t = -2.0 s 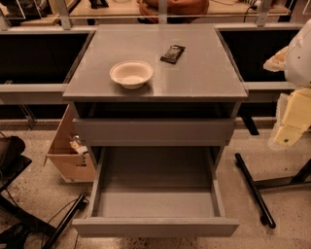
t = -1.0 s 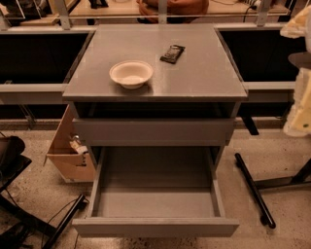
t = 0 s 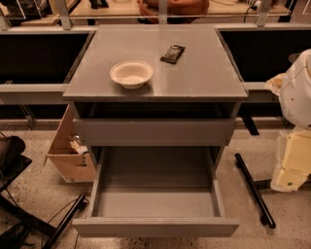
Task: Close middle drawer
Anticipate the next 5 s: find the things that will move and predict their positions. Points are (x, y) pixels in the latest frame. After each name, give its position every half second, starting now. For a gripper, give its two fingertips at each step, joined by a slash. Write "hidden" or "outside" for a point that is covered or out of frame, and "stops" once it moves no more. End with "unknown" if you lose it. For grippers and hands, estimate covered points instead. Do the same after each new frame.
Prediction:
gray drawer: (155, 187) (155, 187) (155, 187) (155, 187) (155, 187) (155, 187) (155, 187) (155, 187) (155, 187) (155, 185) (155, 178)
robot gripper: (266, 85)/(278, 188) (262, 93)/(272, 193) (248, 122)/(252, 204) (235, 155)/(235, 215) (223, 187)/(218, 226) (213, 209)/(205, 233) (208, 207)/(201, 233) (195, 221)/(187, 241) (190, 223)/(182, 239) (186, 220)/(178, 235) (182, 212)/(174, 228)

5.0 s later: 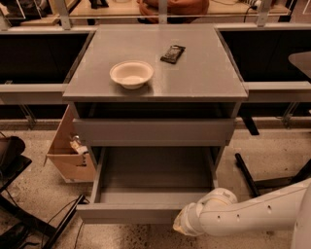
gray drawer: (155, 178) (155, 174) (155, 171) (155, 167) (155, 163) (155, 161) (155, 158) (155, 153) stops
robot gripper: (182, 212)/(174, 228) (180, 207)/(172, 222) (177, 199)/(170, 213) (178, 197)/(171, 212) (179, 192)/(172, 208) (181, 185)/(174, 200) (182, 181)/(176, 196) (184, 173)/(179, 189) (185, 172)/(180, 186) stops

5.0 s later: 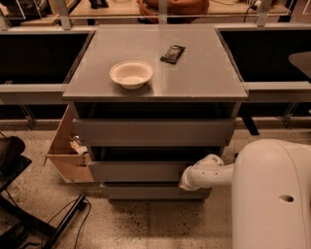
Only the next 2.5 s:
robot gripper: (185, 172)/(180, 186) (185, 167)/(179, 200) (185, 166)/(179, 201) (187, 169)/(181, 195) (192, 172)/(187, 188) (223, 190)/(218, 203)

